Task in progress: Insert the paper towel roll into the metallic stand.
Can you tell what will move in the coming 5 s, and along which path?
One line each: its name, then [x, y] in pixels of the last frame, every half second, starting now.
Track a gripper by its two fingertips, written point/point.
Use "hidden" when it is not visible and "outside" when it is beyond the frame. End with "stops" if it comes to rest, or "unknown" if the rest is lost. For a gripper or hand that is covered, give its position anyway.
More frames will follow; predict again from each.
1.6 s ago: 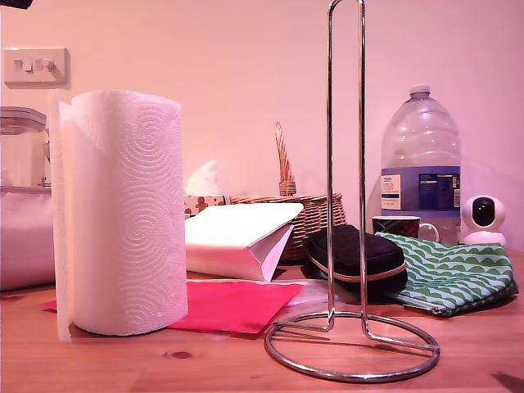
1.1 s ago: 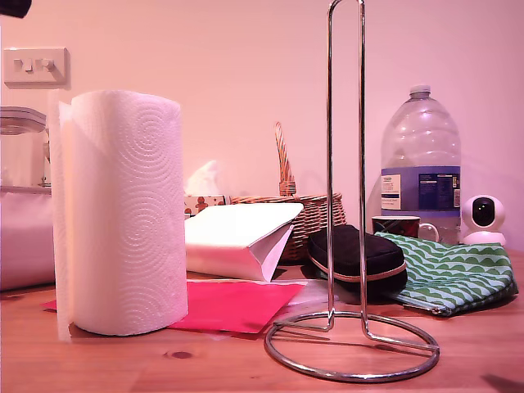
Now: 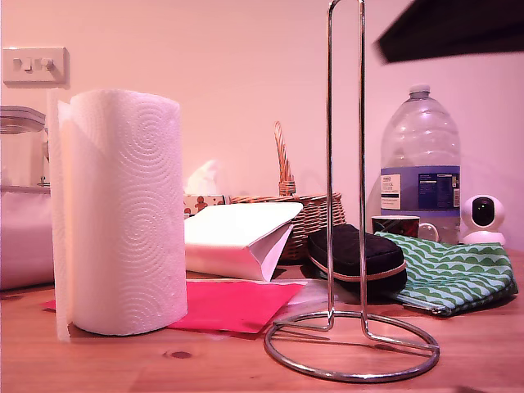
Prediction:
left gripper: outside outside [111, 25]/[119, 23] [124, 86]/[133, 85] [119, 87]/[129, 87] [124, 78]/[142, 70] [127, 97]/[146, 94] [131, 123]/[151, 128] [133, 125]/[142, 131] [134, 125]/[143, 131] [138, 124]/[147, 130]
right gripper: [383, 60]/[377, 45] [378, 83]/[373, 69] [376, 104]/[371, 91] [382, 116]/[377, 103] [382, 117]/[377, 104] [386, 119]/[380, 106] [390, 123]/[384, 112] [396, 129]/[391, 120] [398, 133]/[392, 122] [420, 161]/[416, 156] [401, 207]/[397, 200]

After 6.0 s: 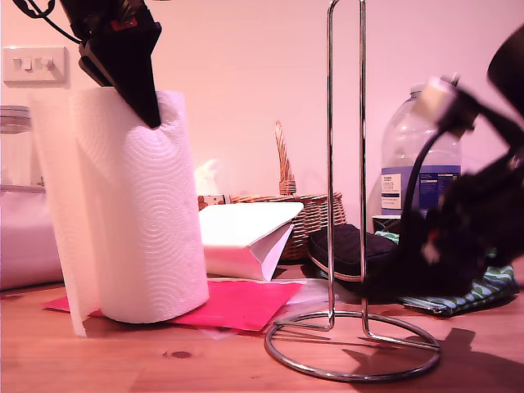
white paper towel roll: [131, 205] [138, 157] [154, 92] [190, 45] [215, 21] [224, 12] [229, 8] [240, 12] [265, 17] [271, 21] [274, 22]
metal wire stand: [349, 221] [349, 221] [340, 221] [334, 221] [326, 219] [316, 217] [311, 216] stops
left gripper: [146, 122]/[156, 127] [148, 73]/[157, 77] outside outside outside outside outside outside outside outside outside
right gripper: [362, 297]/[359, 289] [360, 317]/[356, 308] [354, 320]/[350, 311] [348, 321]/[344, 311] [338, 318]/[334, 309] [328, 314]/[324, 306] [323, 313]/[318, 305] stops

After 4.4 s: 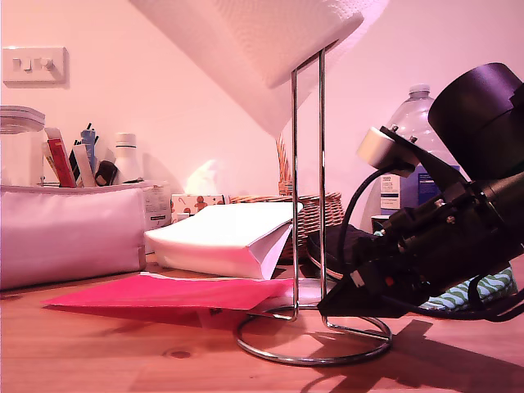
white paper towel roll: [270, 20] [273, 21] [275, 23] [278, 25] [277, 25] [275, 26] [272, 27] [278, 28] [287, 31] [294, 34] [300, 44]
right gripper: [322, 314]/[318, 306] [322, 315]/[318, 307] [320, 314]/[317, 306] [323, 316]/[318, 308] [334, 323]/[330, 314] [346, 330]/[342, 320] [357, 220]/[353, 214] [379, 137]/[375, 130] [400, 109]/[397, 101] [407, 118]/[403, 110] [414, 125]/[411, 117]

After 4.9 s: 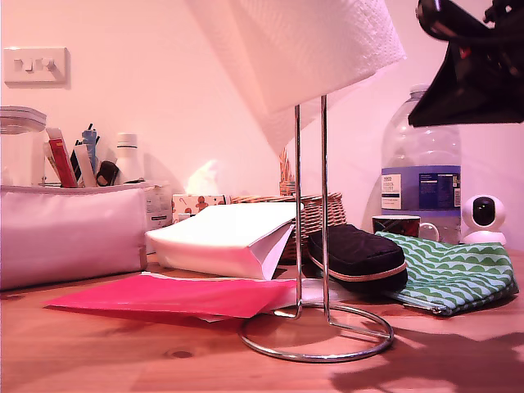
white paper towel roll: [299, 37] [306, 71] [313, 105] [318, 138] [322, 170] [327, 202] stops
left gripper: outside outside [307, 2]/[316, 5] [307, 4]/[316, 7] [307, 9]/[316, 9] [306, 13]/[315, 12] outside outside outside outside outside
right gripper: [412, 125]/[409, 117] [423, 122]/[420, 114] [435, 119]/[431, 112] [441, 117]/[437, 109] [444, 115]/[440, 107] [446, 114]/[443, 106] [458, 100]/[455, 92] [470, 86]/[466, 78] [484, 71]/[480, 62] [507, 51]/[503, 42] outside

